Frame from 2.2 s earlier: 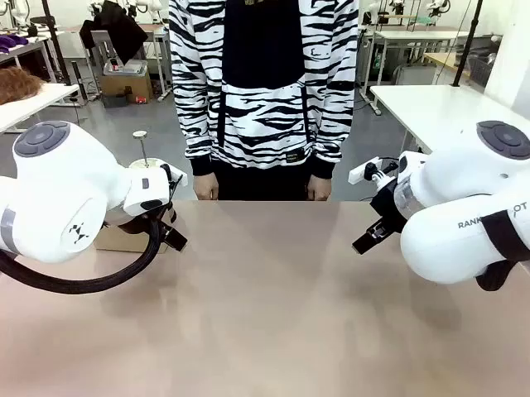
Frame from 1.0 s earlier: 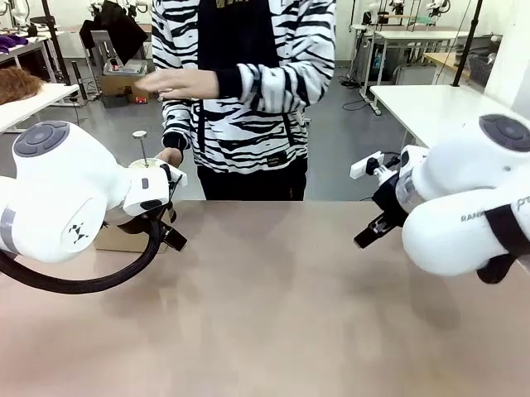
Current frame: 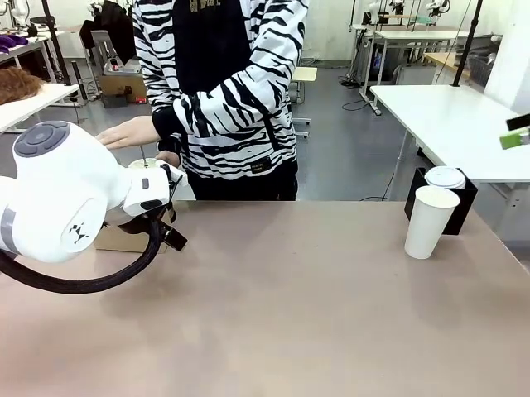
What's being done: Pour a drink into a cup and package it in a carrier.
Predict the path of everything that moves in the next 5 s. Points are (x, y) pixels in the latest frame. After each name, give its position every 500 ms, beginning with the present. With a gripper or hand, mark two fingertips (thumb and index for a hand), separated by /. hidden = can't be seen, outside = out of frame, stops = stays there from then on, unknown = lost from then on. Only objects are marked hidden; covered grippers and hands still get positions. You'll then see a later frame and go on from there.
glass French press: (155, 189) (155, 189) (155, 189) (155, 189) (155, 189) (154, 188) (165, 166) (184, 132) (191, 134) (211, 130) (234, 127)
hand on the left: (157, 158)/(164, 170) (157, 158)/(164, 170) (157, 158)/(164, 170) (158, 159)/(164, 171) (159, 161)/(165, 172) (159, 160)/(164, 171) (163, 137)/(165, 150) (170, 98)/(166, 116) (178, 98)/(173, 117) (199, 94)/(193, 114) (224, 90)/(218, 111)
hand on the right: (112, 146)/(94, 139) (113, 148)/(96, 141) (116, 151)/(99, 144) (123, 159)/(105, 153) (130, 166)/(114, 160) (134, 164)/(119, 163) (153, 137)/(137, 138) (184, 95)/(163, 96) (194, 96)/(176, 95) (218, 92)/(202, 89) (245, 89)/(229, 85)
robot's right gripper: (503, 125)/(494, 140) (505, 134)/(497, 147) (518, 159)/(514, 169) (508, 197)/(505, 213) (468, 217)/(463, 236) (465, 216)/(460, 235) (452, 217)/(445, 234) (441, 216)/(434, 232) (428, 216)/(421, 232) (419, 213)/(413, 229) (414, 215)/(409, 227)

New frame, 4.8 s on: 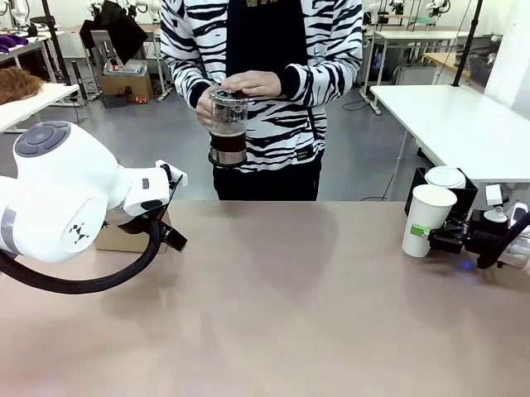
glass French press: (228, 127) (237, 126) (237, 124) (242, 122) (251, 122) (269, 127) (283, 132) (288, 136) stops
tall white paper cup: (426, 220) (428, 216) (409, 203) (356, 183) (323, 175) (323, 179) stops
hand on the left: (217, 91)/(211, 112) (226, 89)/(221, 110) (226, 88)/(222, 109) (229, 88)/(227, 107) (237, 91)/(236, 108) (256, 98)/(255, 113) (276, 102)/(273, 117) (292, 104)/(284, 118) (301, 103)/(291, 117) (304, 103)/(295, 116) (306, 104)/(296, 116)
hand on the right: (238, 89)/(221, 85) (248, 88)/(233, 84) (249, 86)/(234, 82) (256, 83)/(242, 78) (265, 83)/(252, 78) (277, 86)/(274, 87) (288, 90)/(300, 101) (299, 96)/(314, 112) (303, 99)/(320, 117) stops
robot's right gripper: (416, 214)/(410, 228) (414, 215)/(409, 227) (414, 188)/(409, 200) (342, 160)/(334, 170) (315, 174)/(306, 182) stops

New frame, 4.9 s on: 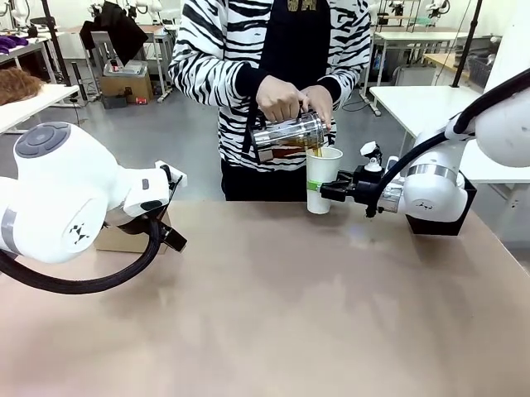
glass French press: (288, 137) (288, 139) (283, 144) (230, 154) (154, 182) (146, 189) stops
hand on the left: (306, 104)/(296, 116) (303, 105)/(294, 117) (276, 113)/(273, 130) (220, 124)/(219, 141) (156, 149)/(155, 163) (147, 157)/(149, 170) (167, 186)/(165, 196) (196, 195)/(193, 203) (232, 196)/(228, 204) (277, 189)/(278, 196) (292, 180)/(296, 186)
hand on the right: (303, 101)/(321, 120) (300, 99)/(320, 119) (283, 97)/(300, 112) (238, 112)/(225, 118) (155, 144)/(139, 149) (142, 152)/(126, 156) (270, 176)/(271, 184) (348, 166)/(358, 171) (409, 155)/(424, 159) (442, 165)/(453, 177) (431, 136)/(441, 147)

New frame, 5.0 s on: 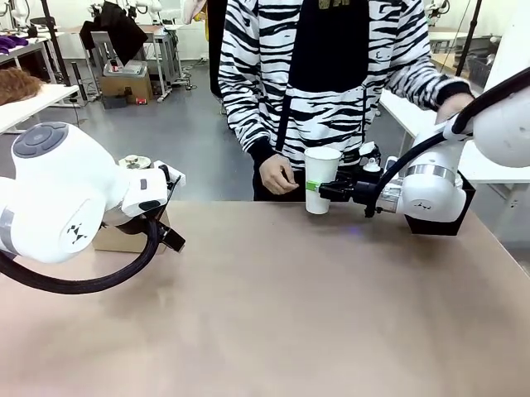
glass French press: (144, 188) (144, 188) (144, 188) (144, 188) (144, 188) (144, 188) (144, 188) (144, 188) (160, 185) (228, 176) (338, 132)
tall white paper cup: (321, 179) (321, 179) (321, 179) (321, 179) (321, 179) (321, 179) (321, 179) (322, 177) (328, 151) (349, 111) (363, 94)
white plastic lid: hidden (324, 141) (323, 153) (323, 153) (324, 152) (324, 152) (324, 152) (324, 150) (332, 119) (356, 67) (370, 42)
hand on the left: (292, 180)/(296, 186) (301, 198)/(310, 214) (311, 203)/(311, 215) (309, 203)/(311, 215) (297, 202)/(299, 214) (245, 199)/(242, 208) (195, 184)/(188, 191) (154, 163)/(153, 174) (162, 154)/(164, 168) (225, 144)/(221, 161) (325, 108)/(325, 123)
hand on the right: (431, 136)/(441, 147) (320, 136)/(311, 146) (306, 144)/(308, 158) (305, 146)/(313, 156) (306, 152)/(318, 159) (317, 175)/(324, 182) (321, 185)/(326, 193) (321, 186)/(326, 195) (321, 189)/(321, 197) (318, 173)/(320, 180) (325, 150)/(327, 156)
robot's right gripper: (315, 176)/(307, 184) (315, 176)/(307, 184) (315, 176)/(307, 184) (316, 177)/(307, 185) (316, 177)/(307, 185) (316, 177)/(307, 185) (316, 177)/(307, 185) (316, 177)/(307, 185) (319, 150)/(310, 158) (337, 108)/(328, 116) (349, 93)/(344, 96)

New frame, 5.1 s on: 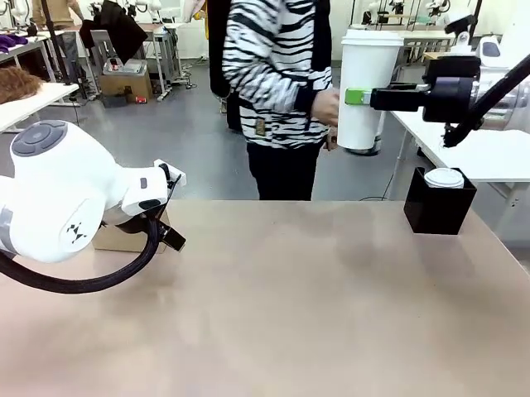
hand on the left: (347, 99)/(348, 114) (416, 74)/(418, 84) outside outside outside outside outside outside (310, 125)/(307, 130) (279, 129)/(277, 134) (252, 127)/(250, 133)
hand on the right: (327, 145)/(329, 151) outside outside outside outside outside outside outside outside outside (323, 127)/(325, 132)
robot's left gripper: (182, 248)/(154, 230) (182, 248)/(154, 230) (182, 247)/(154, 229) (172, 220)/(141, 204) (152, 165)/(113, 153) (113, 155)/(72, 148) (112, 168)/(72, 164) (117, 171)/(78, 167) (115, 173)/(107, 172) (115, 174)/(103, 173) (111, 176)/(111, 176)

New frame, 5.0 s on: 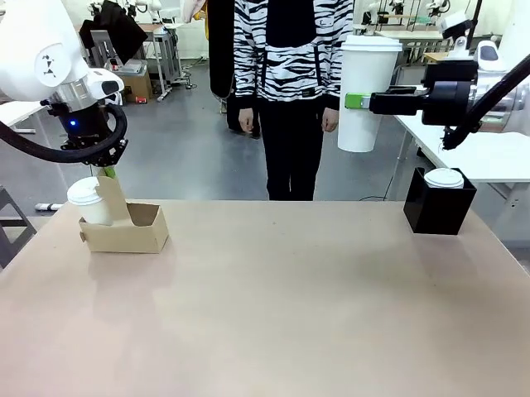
tall white paper cup: (365, 96) (365, 96) (365, 96) (365, 96) (365, 96) (365, 96) (365, 96) (365, 96) (356, 100) (332, 113) (310, 131)
white plastic lid: (372, 43) (372, 43) (372, 43) (372, 43) (372, 43) (372, 43) (372, 43) (372, 43) (362, 49) (335, 66) (309, 87)
brown cardboard cup carrier: (123, 222) (127, 219) (177, 204) (231, 225) (252, 246) stops
white lidded paper cup: (94, 211) (98, 208) (148, 189) (205, 210) (229, 233) (229, 238) stops
hand on the left: (252, 127)/(250, 133) (255, 132)/(252, 138) (256, 145)/(253, 151) (228, 163)/(225, 170) (212, 177)/(210, 183) (221, 185)/(219, 191) (225, 195)/(223, 201) (220, 198)/(215, 206) (216, 199)/(211, 207) (218, 199)/(213, 207) (237, 197)/(233, 205)
hand on the right: (323, 127)/(325, 132) (330, 141)/(332, 147) (334, 149)/(335, 155) (317, 157)/(319, 163) (312, 169)/(315, 174) (324, 184)/(327, 190) (327, 195)/(331, 201) (322, 194)/(325, 199) (322, 196)/(326, 202) (323, 196)/(327, 202) (328, 196)/(332, 202)
robot's left gripper: (111, 176)/(111, 176) (115, 172)/(114, 172) (163, 150)/(162, 150) (232, 170)/(231, 170) (253, 194)/(252, 194) (253, 203)/(252, 203) (254, 206)/(253, 206) (256, 205)/(252, 205) (273, 183)/(231, 181) (220, 150)/(178, 145) (142, 170)/(114, 154)
robot's right gripper: (350, 97)/(345, 100) (350, 97)/(345, 100) (350, 97)/(345, 100) (350, 97)/(345, 100) (350, 97)/(345, 100) (350, 97)/(345, 100) (350, 97)/(345, 100) (350, 97)/(345, 100) (350, 98)/(344, 101) (312, 118)/(313, 120) (297, 131)/(300, 137)

